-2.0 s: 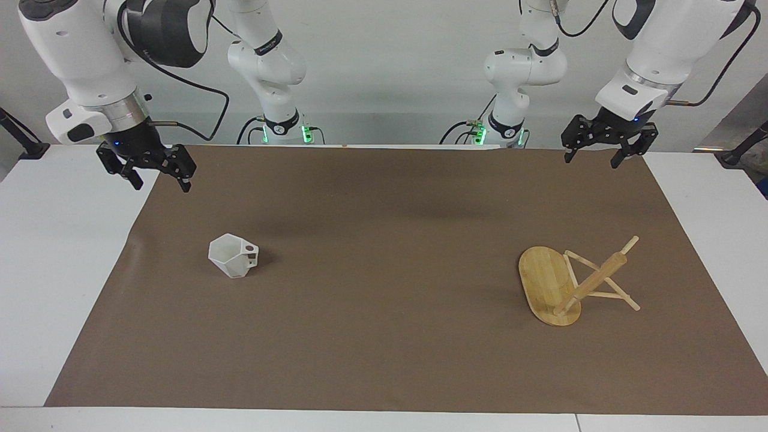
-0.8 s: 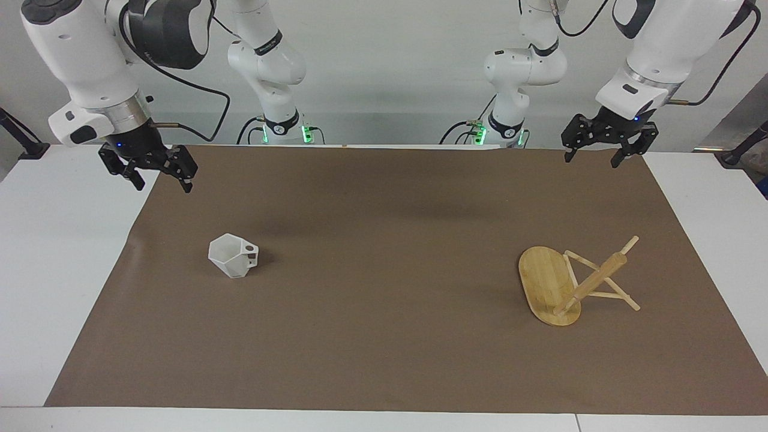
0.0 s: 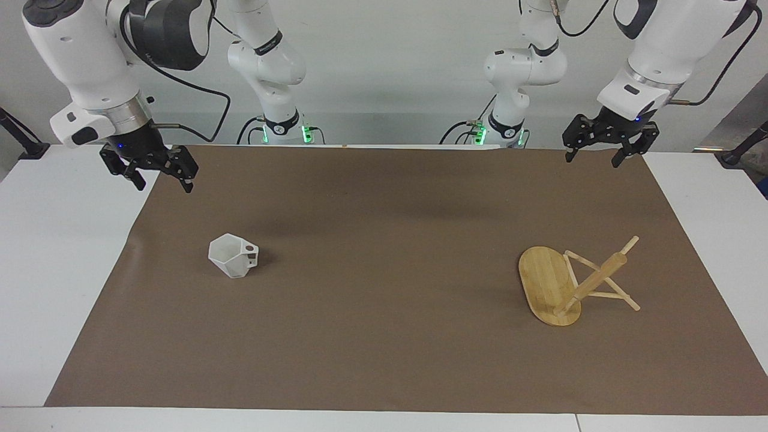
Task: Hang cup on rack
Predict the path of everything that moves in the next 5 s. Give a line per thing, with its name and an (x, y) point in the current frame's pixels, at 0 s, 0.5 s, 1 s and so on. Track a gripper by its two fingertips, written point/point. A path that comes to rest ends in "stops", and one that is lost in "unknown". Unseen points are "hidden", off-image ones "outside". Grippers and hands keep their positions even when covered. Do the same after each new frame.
white hexagonal cup: (233, 256) (233, 256) (233, 256) (233, 256) (233, 256) (232, 249) (231, 226) (290, 174) (371, 140) (441, 146) (484, 153)
robot's left gripper: (571, 160)/(614, 164) (572, 160)/(615, 164) (571, 160)/(614, 165) (572, 162)/(615, 166) (573, 163)/(615, 167) (573, 162)/(616, 166) (574, 162)/(616, 166) (575, 162)/(617, 166) (564, 162)/(607, 173) (542, 150)/(577, 178) (543, 139)/(573, 170)
robot's right gripper: (144, 187)/(188, 190) (155, 205)/(197, 207) (177, 233)/(215, 234) (186, 248)/(222, 249) (197, 253)/(227, 255) (212, 254)/(216, 254) (202, 230)/(205, 230) (268, 179)/(270, 178) (350, 152)/(352, 150) (416, 157)/(418, 155) (461, 164)/(463, 162)

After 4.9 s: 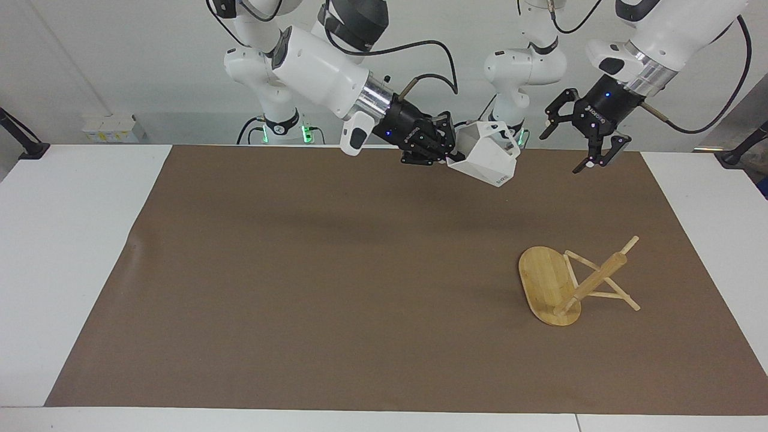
white hexagonal cup: (485, 154) (480, 152) (481, 151) (483, 148) (484, 148) (483, 149) (486, 149) (496, 158) (506, 177) (524, 192) (532, 215)
robot's left gripper: (544, 140)/(574, 171) (526, 143)/(555, 175) (508, 152)/(536, 183) (488, 150)/(513, 180) (484, 149)/(507, 178) (480, 155)/(498, 177) (483, 154)/(501, 177) (494, 160)/(515, 182) (500, 171)/(526, 190) (511, 177)/(539, 190) (510, 198)/(537, 208)
robot's right gripper: (459, 164)/(461, 162) (456, 162)/(458, 160) (455, 162)/(457, 160) (460, 158)/(462, 156) (460, 157)/(463, 156) (458, 159)/(460, 157) (454, 162)/(463, 156) (428, 174)/(461, 152) (332, 195)/(370, 178) (202, 200)/(245, 191) (143, 188)/(192, 189)

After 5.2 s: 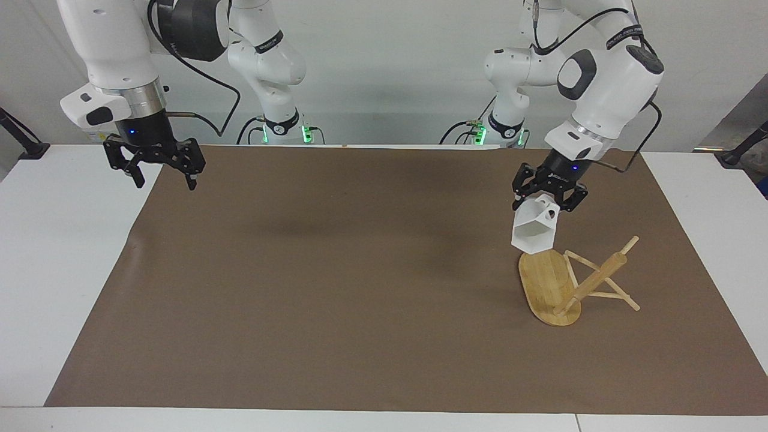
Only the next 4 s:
white hexagonal cup: (535, 224) (545, 252) (550, 259) (557, 261) (567, 274) (575, 283) stops
robot's left gripper: (515, 209)/(541, 219) (522, 235)/(547, 243) (523, 243)/(547, 249) (528, 246)/(550, 250) (529, 243)/(551, 246) (545, 221)/(575, 224) (568, 196)/(606, 198) (588, 164)/(631, 165) (591, 163)/(633, 164)
robot's right gripper: (142, 185)/(191, 187) (147, 180)/(194, 183) (150, 179)/(196, 181) (151, 179)/(196, 181) (151, 178)/(196, 180) (152, 177)/(197, 180) (152, 176)/(197, 179) (154, 175)/(198, 177) (158, 169)/(202, 171)

